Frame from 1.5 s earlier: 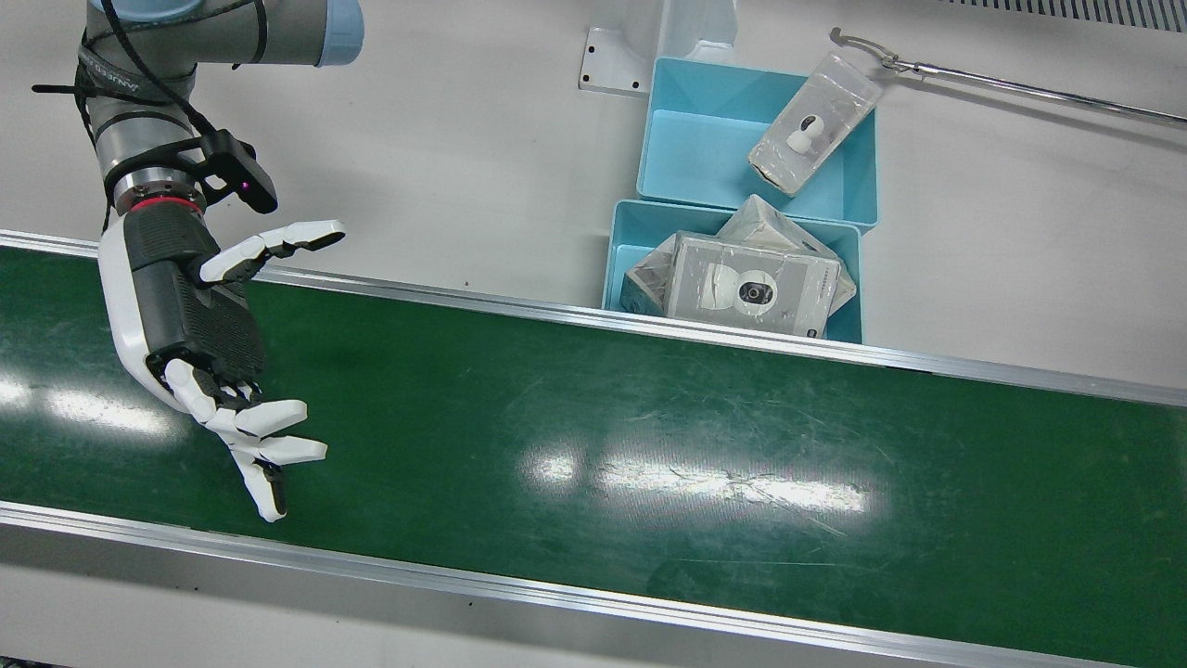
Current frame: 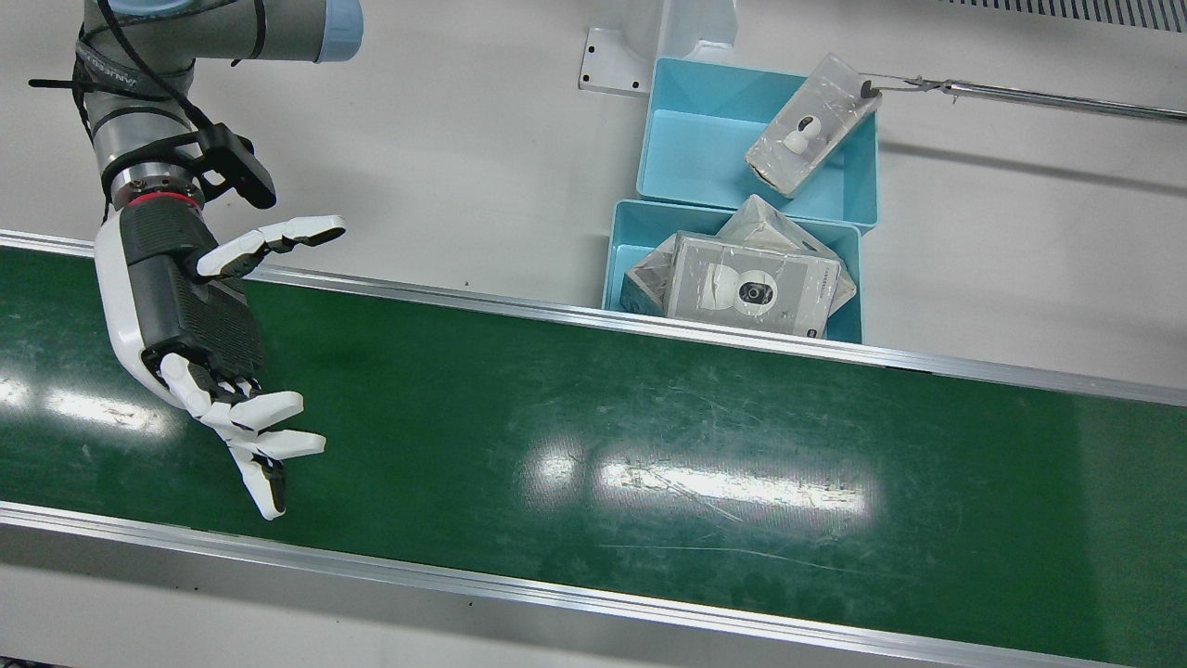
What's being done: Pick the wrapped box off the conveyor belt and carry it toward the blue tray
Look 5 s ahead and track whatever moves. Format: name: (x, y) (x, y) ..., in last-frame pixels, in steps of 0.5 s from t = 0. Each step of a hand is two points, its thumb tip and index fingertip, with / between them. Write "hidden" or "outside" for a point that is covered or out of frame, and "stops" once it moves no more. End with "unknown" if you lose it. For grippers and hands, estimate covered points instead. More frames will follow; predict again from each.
large plastic-wrapped box: hidden hidden hidden hidden hidden hidden hidden hidden (1174, 508) (1158, 501) (1143, 492)
small wrapped white box: (812, 124) (801, 121) (790, 118) (779, 115) (767, 102) (755, 88) (768, 104) (823, 169) (878, 234) (900, 223) (975, 172)
blue plastic tray: (735, 282) (735, 282) (735, 282) (735, 282) (735, 282) (735, 282) (735, 282) (735, 282) (735, 282) (735, 282) (800, 293)
wrapped box with camera picture: (749, 291) (749, 291) (749, 291) (749, 291) (749, 291) (749, 291) (747, 291) (742, 291) (737, 291) (736, 291) (797, 286)
long metal reacher tool: (1020, 95) (1004, 114) (988, 133) (972, 152) (970, 145) (969, 138) (973, 156) (987, 216) (1001, 275) (1002, 274) (1043, 277)
five-fingered robot hand: (341, 226)/(300, 403) (339, 226)/(298, 398) (336, 226)/(296, 393) (334, 226)/(293, 388) (325, 228)/(271, 391) (317, 231)/(249, 393) (312, 232)/(237, 396) (312, 232)/(240, 397) (312, 232)/(243, 399) (307, 235)/(241, 392) (306, 237)/(240, 390)

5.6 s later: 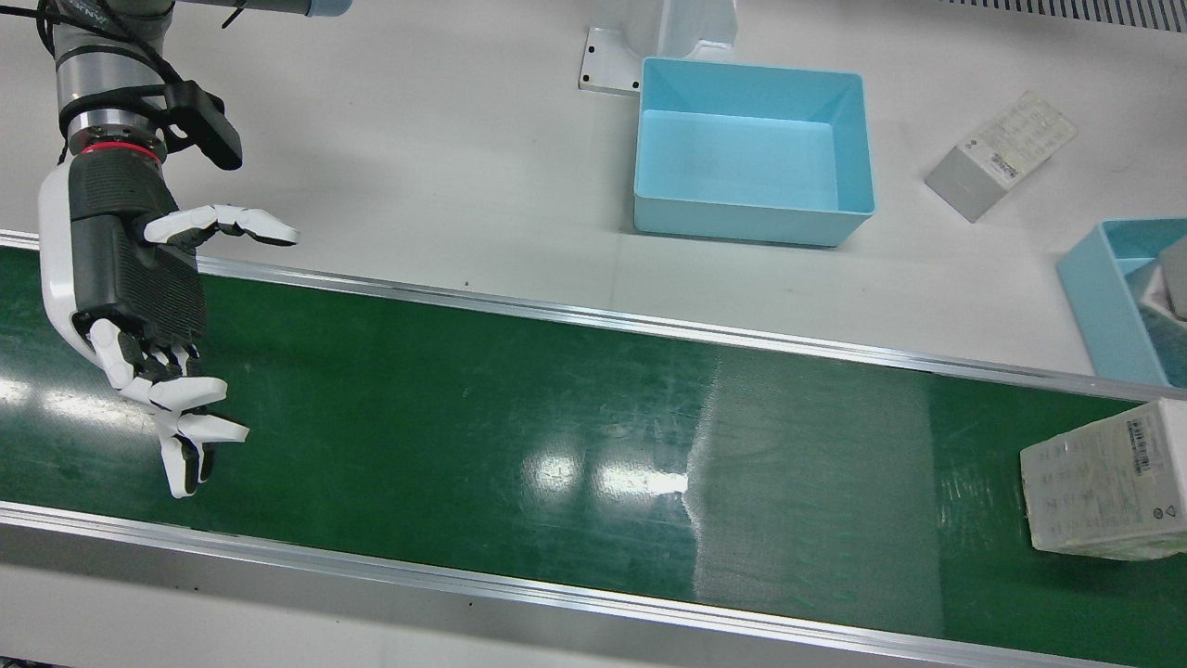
large plastic-wrapped box: (1122, 481) (1100, 474) (1078, 468) (1042, 463) (1006, 458) (969, 454) (927, 447) (886, 441) (846, 435) (805, 429) (766, 423)
small wrapped white box: (1000, 156) (1000, 156) (1000, 156) (1000, 156) (1000, 156) (1000, 156) (1000, 156) (1000, 156) (1000, 156) (1000, 156) (1021, 207)
blue plastic tray: (1154, 308) hidden hidden hidden hidden (1138, 292) (996, 295) (853, 297) (782, 295) (767, 288) (757, 284)
long metal reacher tool: hidden hidden (1076, 19) (1111, 25) (1148, 32) (1161, 53) (1066, 143) (970, 233) (955, 221) (1006, 129) (1054, 98)
five-fingered robot hand: (295, 238)/(224, 390) (286, 240)/(212, 392) (276, 243)/(199, 395) (272, 244)/(194, 394) (268, 246)/(189, 393) (265, 247)/(186, 391) (267, 247)/(186, 391) (268, 247)/(187, 390) (289, 247)/(214, 399) (326, 247)/(262, 414) (358, 249)/(303, 424)

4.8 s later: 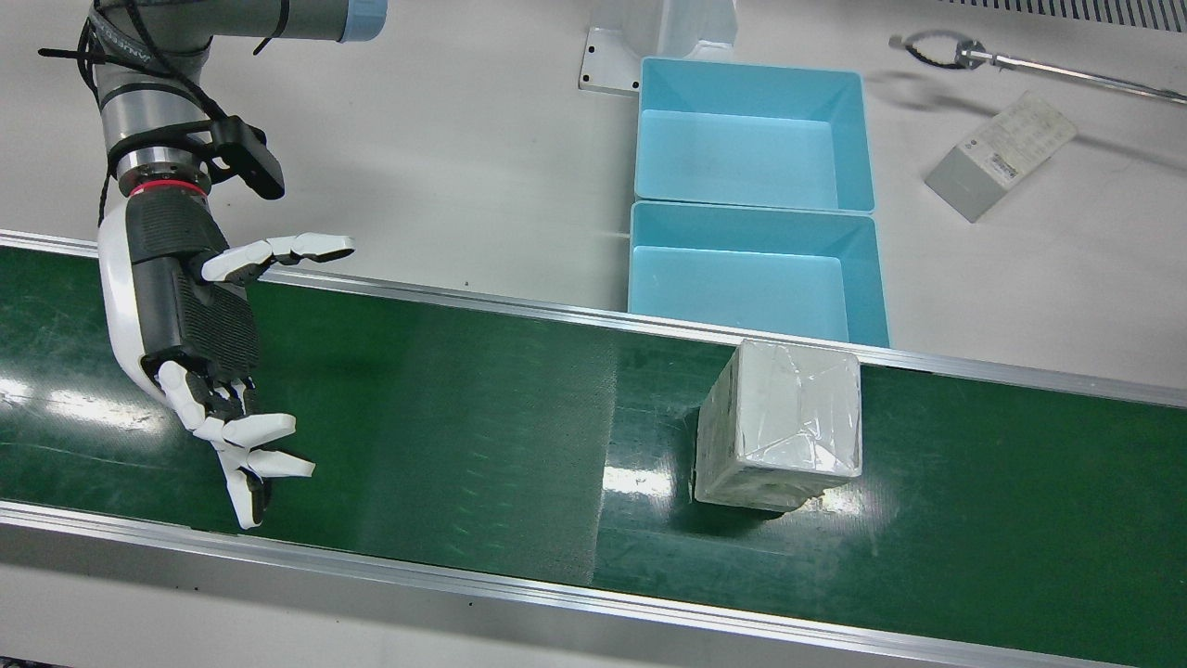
large plastic-wrapped box: (779, 425) (742, 420) (703, 414) (662, 409) (620, 403) (578, 398) (536, 392) (493, 386) (491, 372) (490, 356) (558, 309)
small wrapped white box: (1000, 156) (1061, 305) (1087, 366) stops
long metal reacher tool: (1039, 69) (1085, 154) (1090, 207) (1068, 237) (1046, 267) (1037, 280) stops
five-fingered robot hand: (351, 247)/(293, 425) (373, 252)/(323, 422) (398, 260)/(352, 424) (425, 271)/(381, 428) (452, 281)/(409, 432) (462, 287)/(421, 436) (460, 290)/(422, 439) (458, 293)/(423, 441) (454, 283)/(441, 422) (450, 272)/(459, 401) (518, 233)/(546, 356)

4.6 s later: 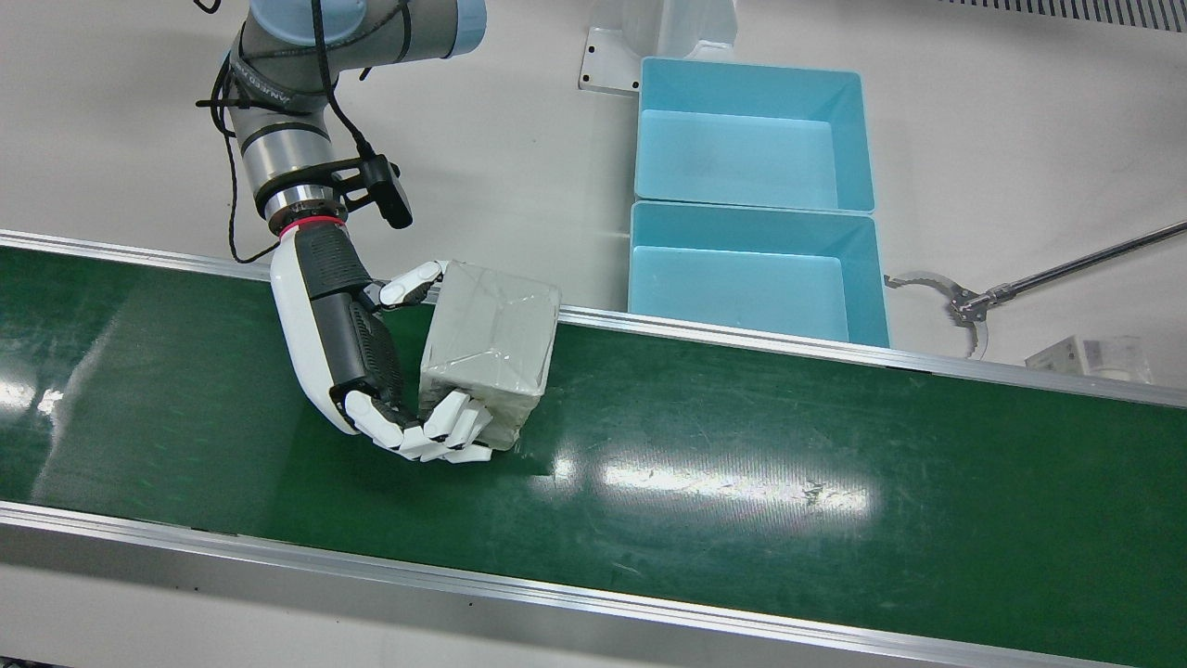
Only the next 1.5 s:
large plastic-wrapped box: (490, 353) (582, 294) (674, 236) (766, 177)
five-fingered robot hand: (449, 269)/(464, 395) (542, 220)/(575, 343) (636, 172)/(686, 291) (729, 123)/(797, 238)

